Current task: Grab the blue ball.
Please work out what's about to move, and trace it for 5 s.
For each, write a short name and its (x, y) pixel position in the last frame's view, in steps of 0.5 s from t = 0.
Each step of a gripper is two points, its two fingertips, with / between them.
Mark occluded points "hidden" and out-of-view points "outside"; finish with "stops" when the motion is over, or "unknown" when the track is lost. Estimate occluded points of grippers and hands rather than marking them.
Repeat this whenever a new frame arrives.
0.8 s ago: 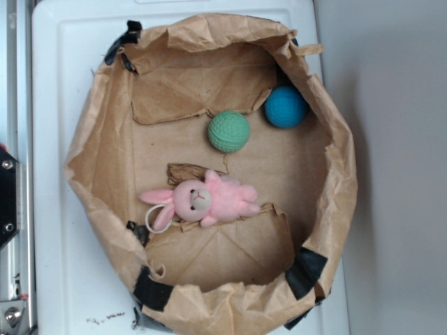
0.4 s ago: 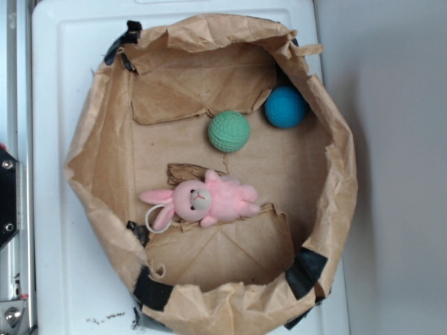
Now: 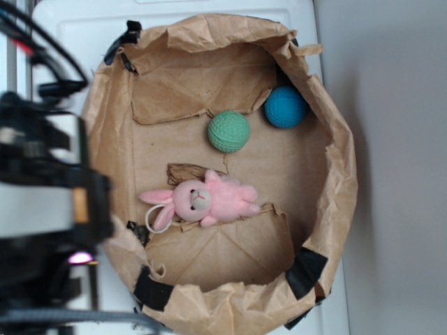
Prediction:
green ball: (228, 131) (228, 131) (228, 131) hidden hidden hidden hidden (226, 133) (212, 142) hidden hidden
black robot gripper: (87, 164)/(87, 223) (175, 120)/(175, 180) (204, 91)/(201, 150) (212, 84)/(208, 142) (232, 82)/(225, 139) (256, 81)/(249, 136) (269, 88)/(262, 142) (278, 94)/(271, 146) (272, 94)/(265, 144) (264, 94)/(263, 141) (255, 94)/(265, 137)

